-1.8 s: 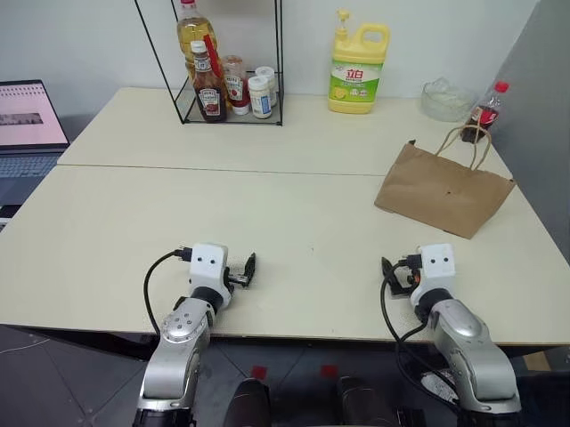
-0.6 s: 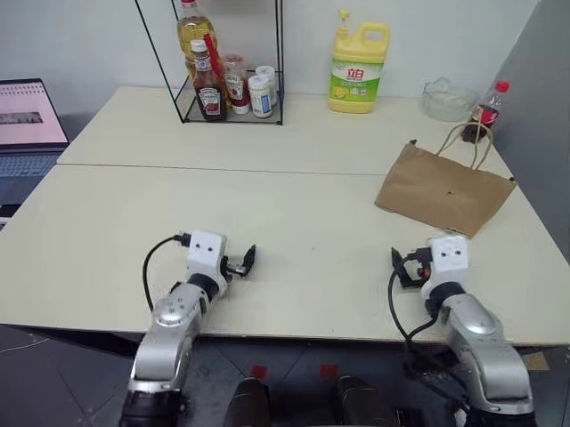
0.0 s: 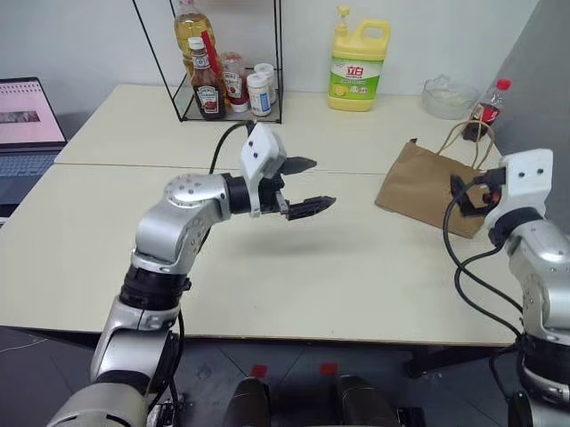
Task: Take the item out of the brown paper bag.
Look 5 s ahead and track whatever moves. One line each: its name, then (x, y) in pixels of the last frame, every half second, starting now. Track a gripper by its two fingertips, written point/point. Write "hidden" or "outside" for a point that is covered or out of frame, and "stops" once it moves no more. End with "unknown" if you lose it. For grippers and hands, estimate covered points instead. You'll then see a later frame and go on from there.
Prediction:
brown paper bag: (443, 188) (443, 188) (443, 188) (443, 188) (443, 188) (443, 188) (443, 187) (440, 182) (419, 168) (365, 156) (308, 165)
left gripper: (317, 163)/(336, 199) (332, 152)/(348, 189) (325, 150)/(342, 187) (317, 148)/(335, 185) (315, 145)/(334, 182) (315, 142)/(333, 179) (313, 140)/(332, 177) (311, 142)/(330, 178) (295, 153)/(315, 186) (260, 171)/(288, 197) (229, 197)/(266, 214)
right gripper: (452, 174)/(506, 171) (458, 144)/(509, 140) (455, 145)/(502, 137) (451, 147)/(496, 134) (444, 137)/(486, 124) (437, 126)/(471, 116) (443, 118)/(460, 114) (448, 110)/(453, 108) (422, 95)/(426, 92) (355, 82)/(359, 78) (286, 92)/(290, 87)

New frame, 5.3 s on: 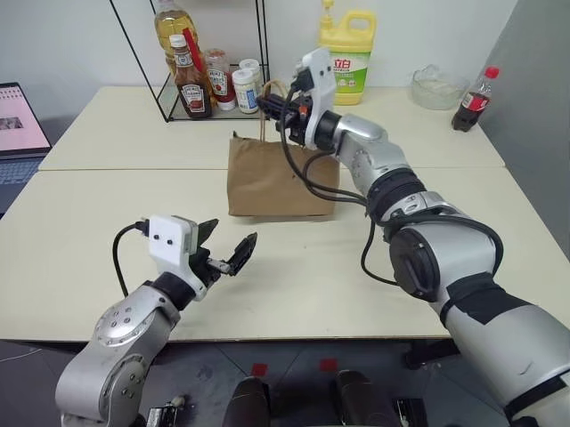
brown paper bag: (282, 174) (276, 179) (277, 190) (278, 190) (284, 189) (283, 189) (284, 215) (284, 240) stops
left gripper: (218, 220)/(256, 233) (216, 228)/(255, 239) (220, 222)/(258, 234) (219, 203)/(256, 219) (201, 144)/(235, 167) (242, 118)/(268, 139) (245, 168)/(267, 195) (249, 217)/(266, 251) (248, 241)/(254, 282) (272, 260)/(256, 306) (285, 263)/(271, 292)
right gripper: (256, 101)/(260, 97) (242, 111)/(246, 107) (246, 139)/(253, 131) (273, 146)/(294, 116) (330, 187)/(352, 157) (347, 226)/(380, 206) (353, 222)/(386, 204) (359, 219)/(391, 202) (363, 224)/(394, 206) (367, 236)/(395, 214) (368, 256)/(390, 226)

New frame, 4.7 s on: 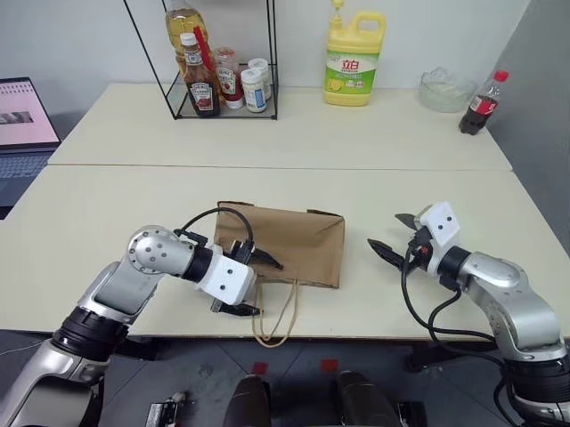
brown paper bag: (281, 244) (281, 242) (280, 238) (280, 238) (280, 238) (280, 237) (281, 225) (284, 222) (285, 220) (286, 218) (288, 215)
left gripper: (283, 268)/(263, 311) (285, 260)/(276, 280) (284, 243)/(282, 249) (287, 240)/(285, 246) (290, 236)/(288, 242) (292, 233)/(290, 239) (289, 181)/(288, 186) (283, 157)/(282, 162) (284, 157)/(283, 163) (286, 156)/(285, 161) (288, 154)/(287, 160)
right gripper: (367, 239)/(395, 215) (369, 267)/(387, 233) (361, 294)/(367, 252) (332, 295)/(334, 264) (303, 296)/(300, 277) (281, 288)/(280, 284) (282, 284)/(281, 279) (299, 294)/(295, 276) (342, 280)/(345, 247) (320, 244)/(323, 224) (271, 226)/(273, 221)

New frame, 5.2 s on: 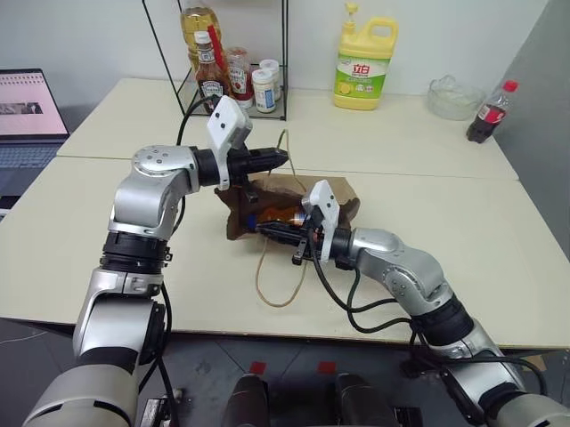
brown paper bag: (289, 213) (289, 214) (296, 218) (297, 214) (298, 212) (303, 216) (306, 215) (309, 210) (306, 208) stops
orange soda bottle: (289, 222) (289, 223) (293, 225) (295, 222) (296, 219) (296, 216) (312, 180) (371, 84) (402, 150) (433, 216) (430, 215)
right gripper: (256, 229)/(258, 224) (284, 221)/(297, 207) (290, 243)/(301, 210) (285, 238)/(294, 206) (287, 234)/(297, 202) (293, 236)/(305, 196) (306, 206)/(328, 168) (349, 111)/(391, 91) (388, 172)/(420, 148) (427, 233)/(449, 206) (417, 227)/(450, 197)

